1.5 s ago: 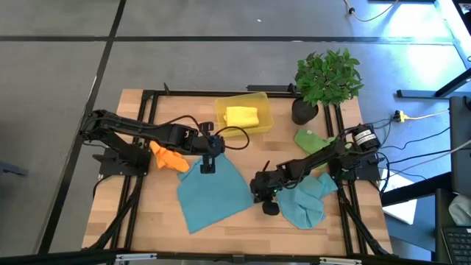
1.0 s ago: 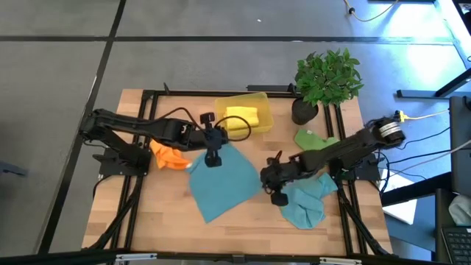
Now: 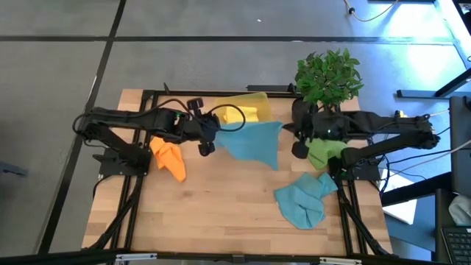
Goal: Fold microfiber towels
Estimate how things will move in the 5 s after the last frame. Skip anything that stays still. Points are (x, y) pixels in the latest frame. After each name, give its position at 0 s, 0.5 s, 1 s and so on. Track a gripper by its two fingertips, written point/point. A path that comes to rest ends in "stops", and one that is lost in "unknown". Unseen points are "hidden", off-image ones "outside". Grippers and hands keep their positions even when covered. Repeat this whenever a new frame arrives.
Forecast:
blue microfiber towel: (252, 141) (244, 158) (236, 174) (229, 191) (228, 200) (228, 201) (227, 196) (225, 193) stops
robot's left gripper: (214, 120)/(214, 120) (214, 128)/(214, 128) (206, 176)/(206, 176) (201, 213)/(201, 213) (199, 233)/(199, 233) (192, 214)/(192, 214) (194, 195)/(194, 195) (196, 183)/(196, 183) (196, 178)/(196, 179) (193, 176)/(194, 181) (181, 188)/(183, 193)
robot's right gripper: (283, 127)/(283, 127) (282, 127)/(282, 127) (276, 179)/(276, 179) (276, 215)/(276, 215) (279, 226)/(279, 226) (267, 201)/(267, 201) (262, 182)/(262, 182) (264, 183)/(264, 183) (264, 182)/(264, 182) (264, 179)/(264, 177) (267, 174)/(268, 170)

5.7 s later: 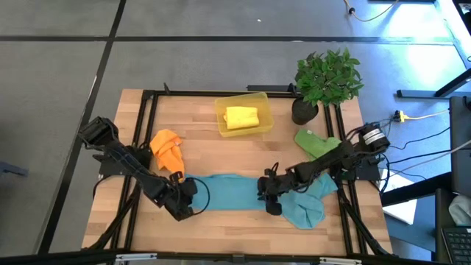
robot's left gripper: (192, 194)/(193, 198) (182, 205)/(183, 209) (180, 208)/(181, 211) (185, 196)/(186, 198) (187, 183)/(188, 190) (188, 186)/(188, 192) (188, 186)/(188, 192) (189, 187)/(190, 192) (189, 189)/(189, 192) (189, 189)/(189, 189) (180, 184)/(180, 184)

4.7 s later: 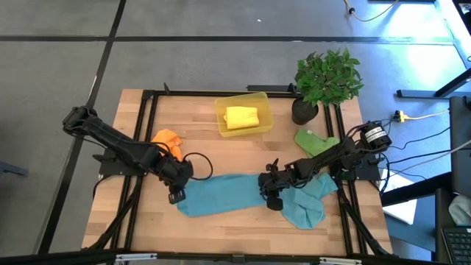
robot's left gripper: (183, 189)/(183, 189) (178, 182)/(178, 182) (175, 175)/(176, 177) (180, 201)/(181, 203) (181, 208)/(181, 209) (184, 211)/(185, 215) (184, 210)/(185, 216) (181, 217)/(181, 218) (178, 224)/(178, 224) (174, 231)/(174, 231) (178, 225)/(178, 225)

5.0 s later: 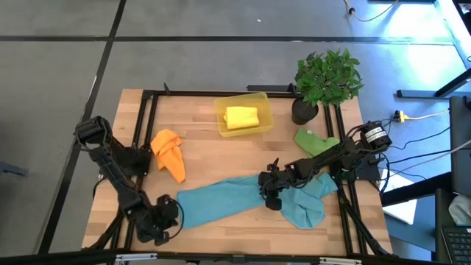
robot's left gripper: (178, 225)/(178, 225) (197, 223)/(197, 223) (197, 225)/(197, 225) (197, 226)/(197, 226) (194, 223)/(194, 223) (194, 223)/(194, 223) (197, 220)/(197, 220) (197, 219)/(197, 219) (203, 220)/(203, 220) stops
robot's right gripper: (263, 195)/(263, 191) (263, 195)/(263, 191) (261, 197)/(261, 193) (262, 197)/(262, 188) (264, 186)/(264, 183) (262, 188)/(263, 182) (260, 191)/(259, 183) (258, 186)/(258, 184) (264, 185)/(264, 185) stops

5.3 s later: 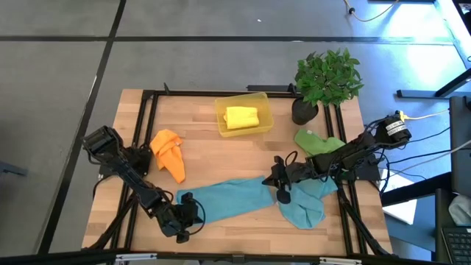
blue microfiber towel: (224, 200) (224, 200) (223, 199) (223, 199) (226, 198) (229, 198) (232, 197) (234, 196) (235, 193) (235, 189) (235, 188)
robot's left gripper: (202, 223)/(202, 223) (199, 227)/(199, 227) (192, 226)/(192, 226) (189, 221)/(189, 221) (192, 217)/(192, 217) (195, 210)/(195, 210) (198, 203)/(198, 203) (200, 196)/(200, 196) (199, 172)/(199, 172) (201, 169)/(201, 169) (229, 215)/(229, 215)
robot's right gripper: (262, 184)/(262, 183) (261, 179)/(261, 179) (260, 180)/(260, 179) (262, 176)/(262, 176) (268, 182)/(268, 181) (273, 190)/(273, 190) (276, 198)/(276, 198) (277, 203)/(277, 203) (276, 208)/(276, 208) (271, 213)/(271, 213) (270, 213)/(270, 213)

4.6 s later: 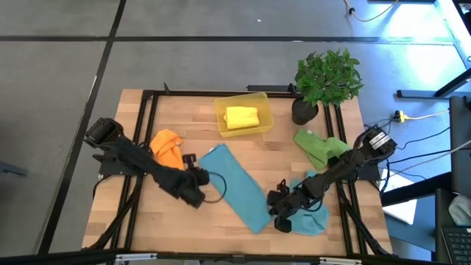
robot's left gripper: (204, 172)/(204, 172) (234, 219)/(234, 220) (249, 226)/(246, 234) (254, 228)/(250, 236) (255, 223)/(251, 230) (254, 222)/(253, 226) (255, 227)/(254, 227) (247, 228)/(247, 228) (245, 208)/(245, 208) (249, 199)/(249, 199) (250, 197)/(250, 197)
robot's right gripper: (270, 214)/(270, 214) (269, 212)/(269, 212) (267, 208)/(267, 208) (267, 208)/(267, 208) (267, 208)/(267, 208) (267, 208)/(267, 207) (272, 204)/(271, 199) (274, 217)/(270, 204) (258, 216)/(259, 202) (251, 215)/(253, 200) (254, 203)/(258, 189)

